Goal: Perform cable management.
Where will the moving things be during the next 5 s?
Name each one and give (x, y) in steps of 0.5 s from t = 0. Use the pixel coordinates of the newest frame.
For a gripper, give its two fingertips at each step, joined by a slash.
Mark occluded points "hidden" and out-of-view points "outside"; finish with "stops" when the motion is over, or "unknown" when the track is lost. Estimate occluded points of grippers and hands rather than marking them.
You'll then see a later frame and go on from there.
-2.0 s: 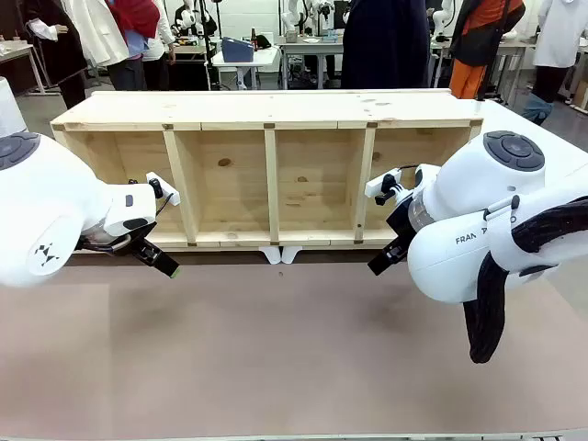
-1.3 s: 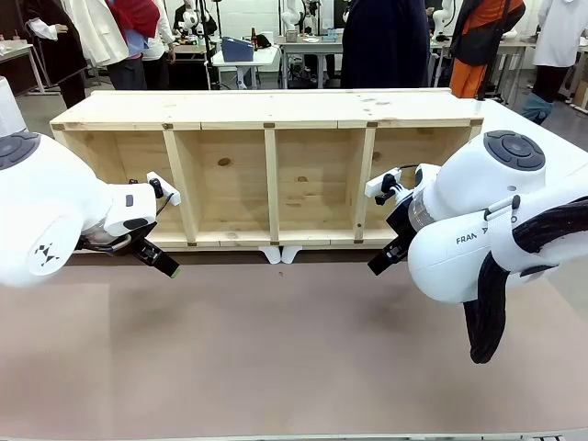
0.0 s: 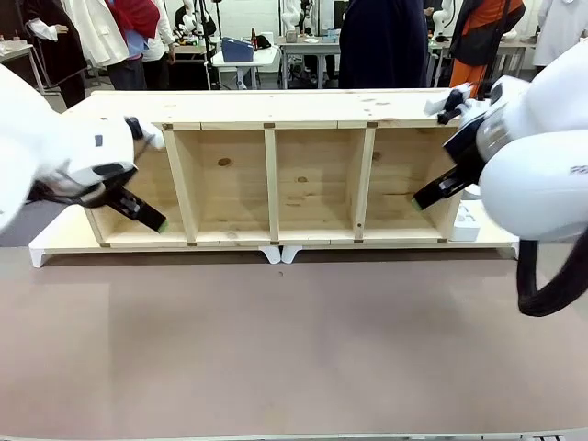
black power cable with plug: hidden hidden (493, 163) (494, 163) (491, 165) (487, 162) (483, 136) hidden hidden hidden hidden
robot's left gripper: (165, 227)/(130, 205) (103, 206)/(56, 185) outside (8, 192)/outside stops
robot's right gripper: (457, 185)/(419, 204) (504, 184)/(463, 207) (579, 162)/(532, 185) (569, 165)/(523, 189) stops

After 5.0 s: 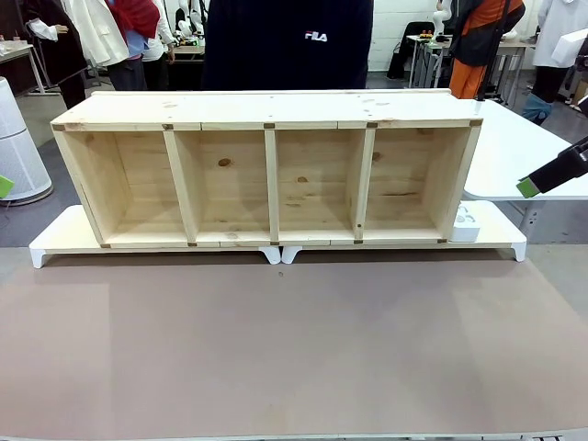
black power cable with plug: hidden hidden hidden (184, 262) (174, 269) (165, 280) (161, 284) (149, 291) stops
robot's right gripper: (569, 165)/(523, 190) (569, 165)/(523, 190) (569, 165)/(523, 190) (569, 165)/(523, 190) (569, 165)/(523, 190) (569, 165)/(523, 190) (569, 165)/(523, 190) (569, 165)/(523, 190) (569, 165)/(523, 190) (569, 165)/(523, 190) (549, 157)/(505, 183)

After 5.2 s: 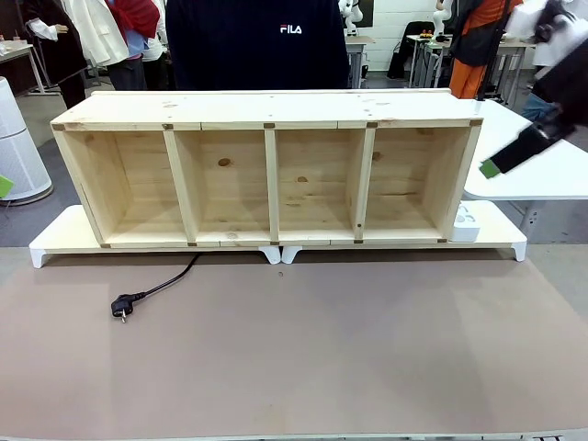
robot's right gripper: (516, 134)/(474, 164) (424, 104)/(388, 136) (324, 98)/(289, 131) (243, 123)/(207, 156) (201, 157)/(166, 189) (182, 170)/(146, 201) (184, 169)/(148, 200) (182, 169)/(146, 200) (143, 187)/(112, 217) (139, 206)/(107, 236) (142, 239)/(94, 257)

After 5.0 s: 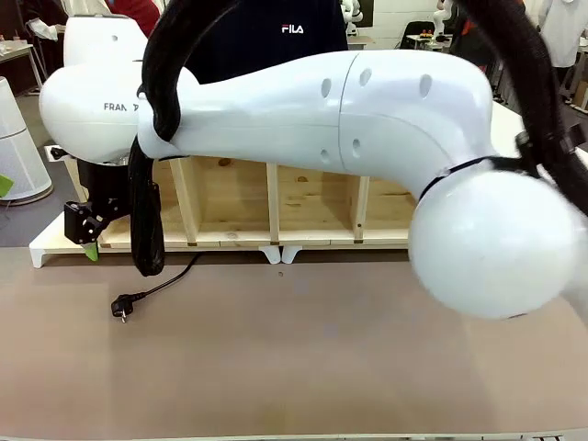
robot's right gripper: (142, 239)/(94, 257) (152, 249)/(98, 257) (148, 267)/(96, 273) (154, 269)/(106, 268) (156, 273)/(108, 272) (157, 272)/(110, 272) (156, 293)/(108, 297) (160, 288)/(113, 292) (158, 300)/(111, 304) (150, 298)/(103, 298) (161, 306)/(115, 306)

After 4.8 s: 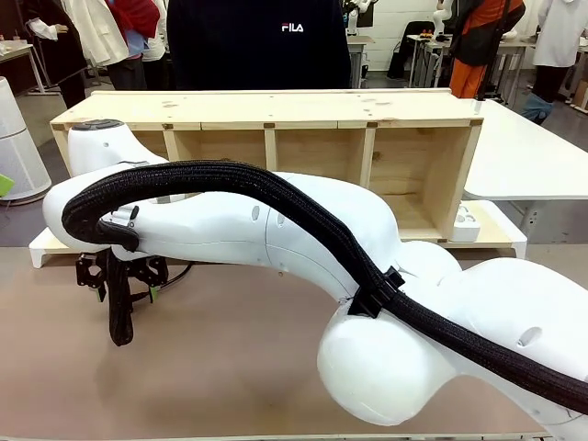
black power cable with plug: (149, 291) (149, 291) (149, 291) (149, 291) (149, 291) (149, 291) (149, 291) (152, 292) (166, 292) stops
robot's right gripper: (154, 301)/(108, 302) (161, 307)/(115, 307) (152, 302)/(105, 302) (152, 302)/(105, 302) (152, 302)/(105, 302) (152, 306)/(105, 307) (155, 310)/(109, 311) (152, 318)/(130, 321) stops

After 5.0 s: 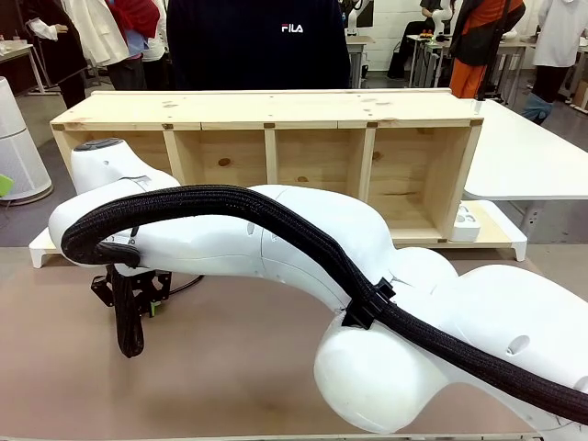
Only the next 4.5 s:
black power cable with plug: (166, 292) (172, 300) (175, 300) (175, 300) (175, 300) (173, 298) (167, 292) (175, 286) (188, 289) (214, 300)
robot's right gripper: (153, 316)/(133, 318) (158, 327)/(137, 332) (162, 329)/(141, 336) (161, 329)/(141, 336) (161, 329)/(141, 336) (158, 326)/(137, 333) (147, 318)/(125, 324) (162, 307)/(142, 313) (172, 323)/(152, 330) (221, 338)/(201, 345)

